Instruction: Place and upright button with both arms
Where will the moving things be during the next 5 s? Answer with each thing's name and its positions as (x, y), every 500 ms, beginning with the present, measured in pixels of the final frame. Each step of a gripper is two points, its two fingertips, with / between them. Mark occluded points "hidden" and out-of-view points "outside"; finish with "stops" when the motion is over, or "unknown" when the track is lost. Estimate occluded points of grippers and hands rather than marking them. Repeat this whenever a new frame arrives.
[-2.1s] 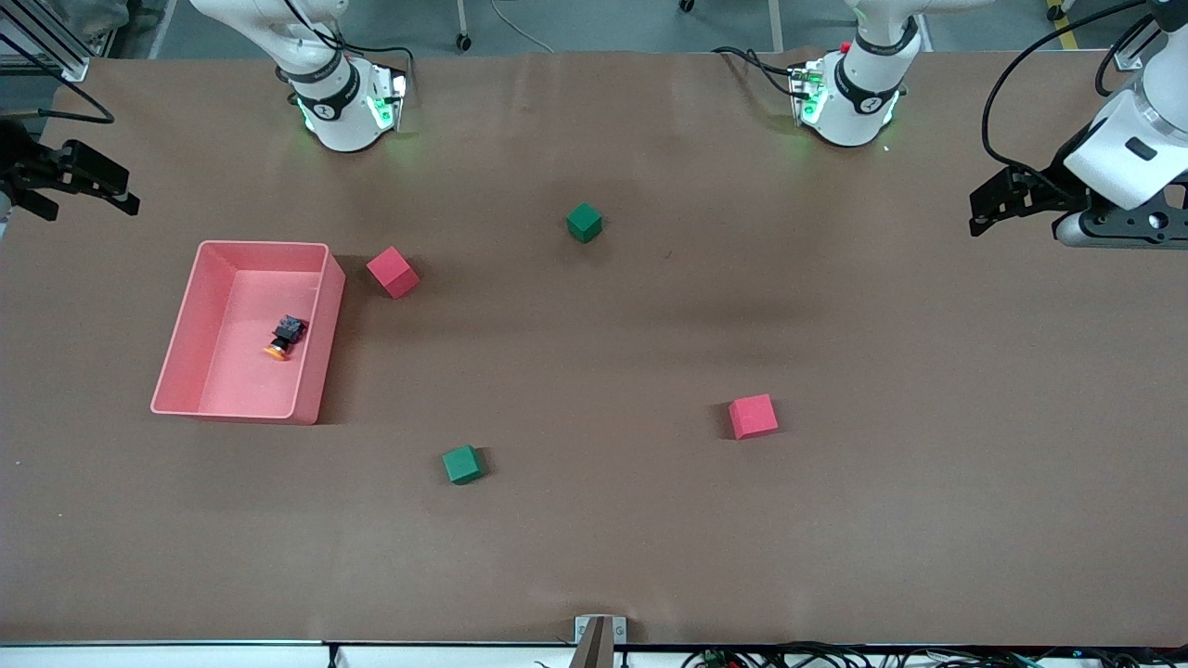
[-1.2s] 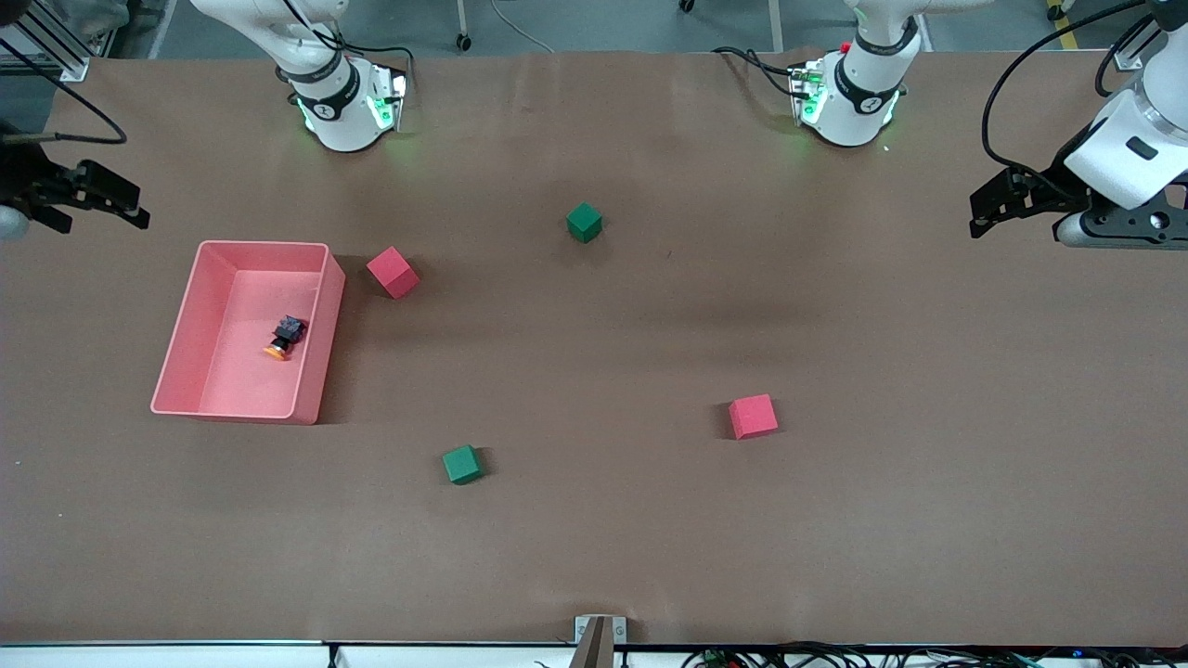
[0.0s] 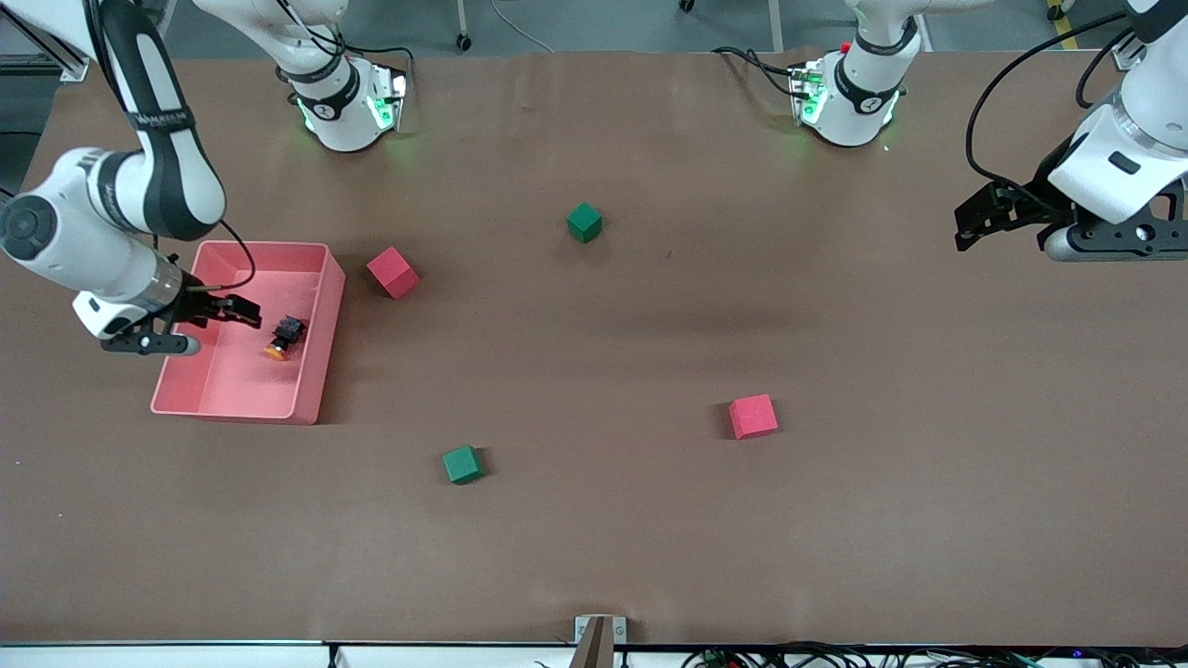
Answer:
black push button with orange cap: (286, 336) (286, 336) (286, 336) (283, 335) (263, 326) (262, 310) (388, 303) (539, 300) hidden hidden hidden
robot's left gripper: (961, 246)/(1036, 245) (965, 246)/(1041, 249) (968, 247)/(1044, 249) (968, 246)/(1043, 248) (967, 245)/(1042, 248) (968, 245)/(1044, 250) (969, 246)/(1045, 251) (967, 249)/(1042, 253) (962, 258)/(1036, 262) (954, 265)/(1027, 270) (933, 284)/(1004, 290)
robot's right gripper: (206, 322)/(255, 322) (231, 338)/(278, 339) (250, 346)/(293, 347) (264, 349)/(285, 350) (251, 339)/(271, 339) (225, 326)/(249, 323) (368, 320)/(394, 317) (520, 325)/(543, 319) (578, 332)/(597, 322) (580, 344)/(597, 332) (580, 358)/(605, 340)

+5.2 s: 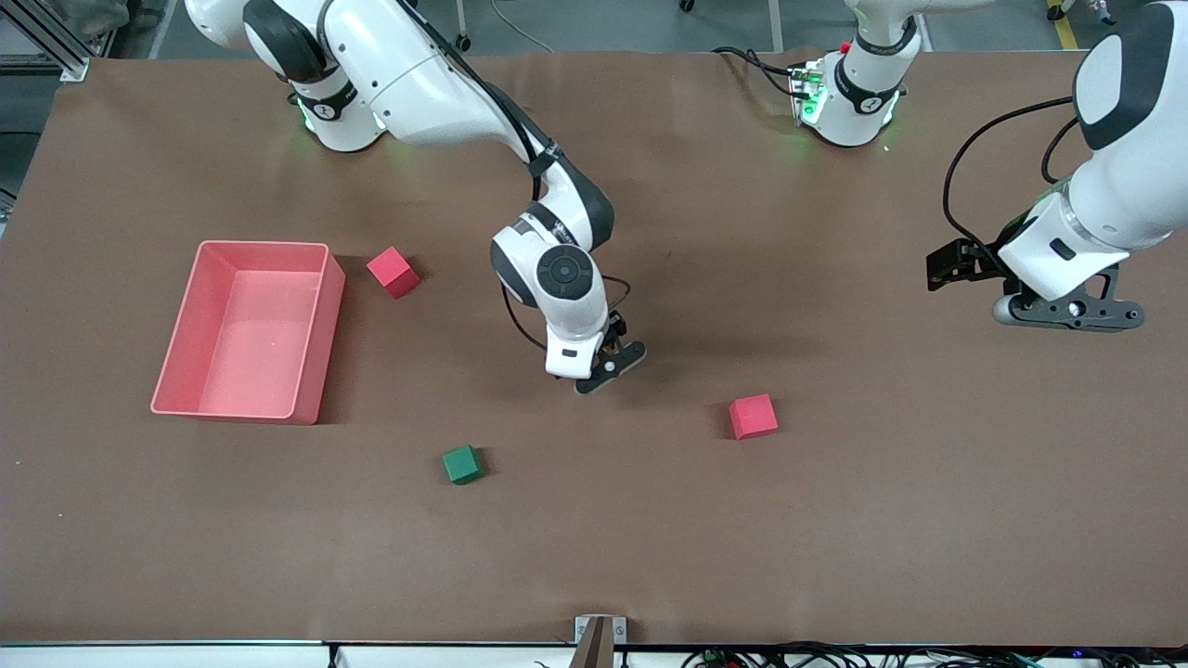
robot's left gripper: (932, 286)/(1002, 291) (863, 302)/(930, 305) (761, 310)/(823, 314) (652, 325)/(708, 326) (589, 334)/(641, 335) (573, 333)/(621, 334) (578, 339)/(623, 338) (582, 341)/(618, 340) (583, 344)/(613, 342) stops
robot's right gripper: (571, 371)/(608, 346) (495, 389)/(550, 362) (243, 346)/(316, 330) (88, 267)/(163, 264) (49, 225)/(124, 230) (56, 223)/(132, 227) (58, 224)/(135, 224) (77, 226)/(155, 223) (67, 230)/(146, 224) (44, 228)/(124, 220) (33, 227)/(113, 220)

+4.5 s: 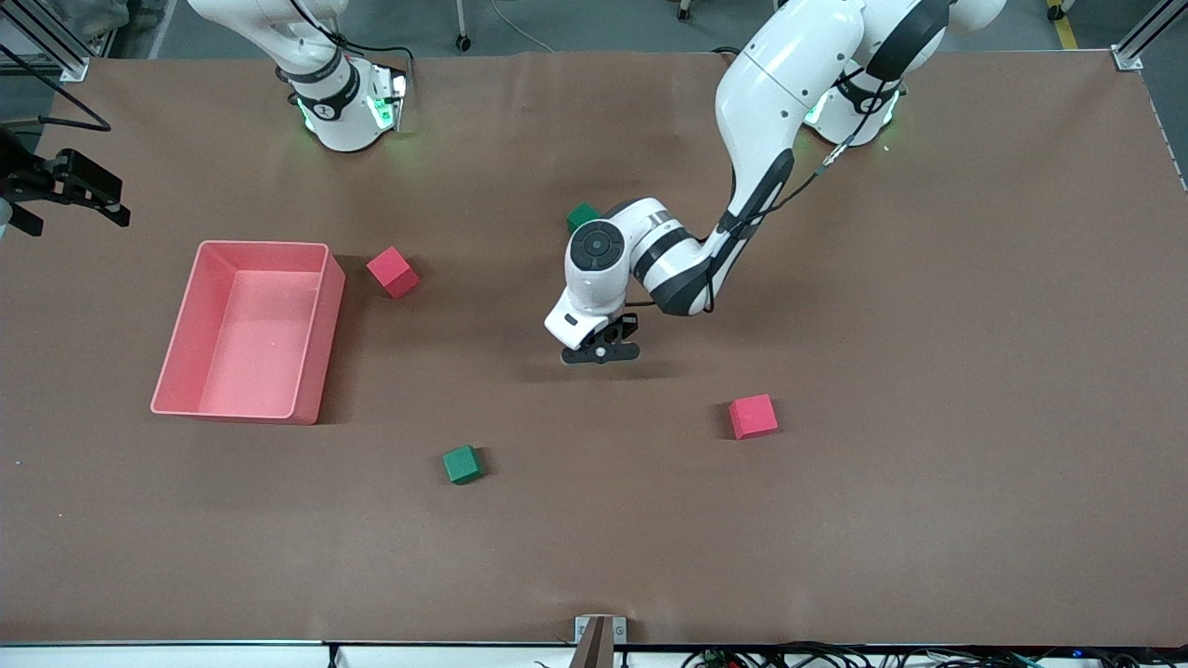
robot's left gripper: (585, 343)/(605, 342) (587, 344)/(604, 342) (589, 353)/(606, 350) (659, 357)/(676, 346) (791, 378)/(804, 361) (932, 392)/(943, 373) (994, 406)/(1002, 386) (1019, 411)/(1023, 392) (1025, 409)/(1028, 390) (1043, 399)/(1043, 381) (1028, 395)/(1029, 377)

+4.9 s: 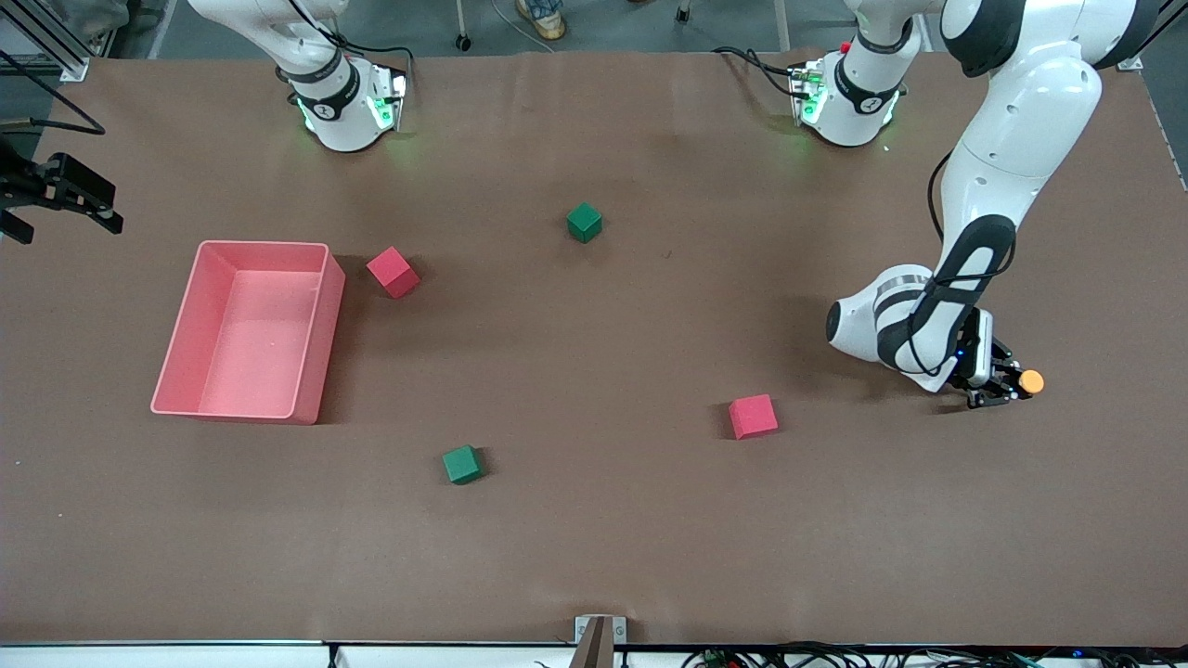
robot's left gripper: (1031, 395)/(1031, 378) (1026, 393)/(1027, 376) (1019, 405)/(1021, 362) (1022, 405)/(1025, 358) (1033, 401)/(1035, 354) (1064, 409)/(1067, 357) (1089, 426)/(1098, 368) (1059, 428)/(1084, 371) (1003, 394)/(1049, 346) (968, 343)/(1024, 307) (960, 306)/(1023, 280)

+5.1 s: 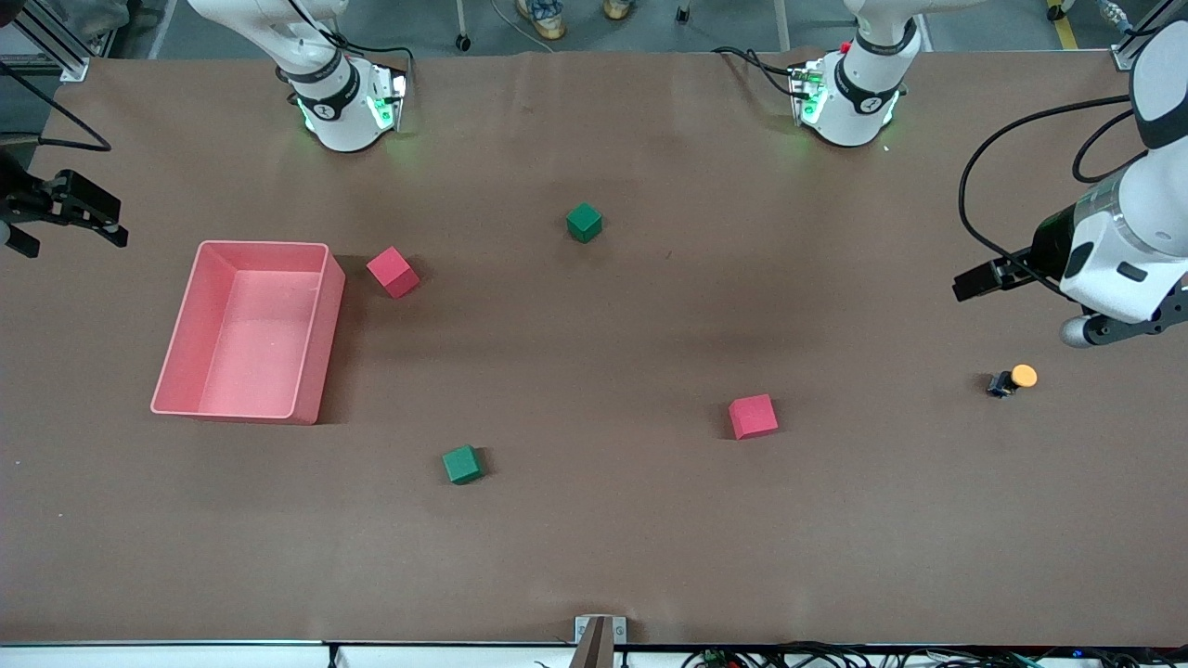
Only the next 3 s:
robot's left gripper: (959, 293)/(1026, 274) (972, 252)/(1048, 253) (987, 234)/(1066, 237) (1007, 224)/(1088, 229) (1018, 208)/(1103, 212) stops

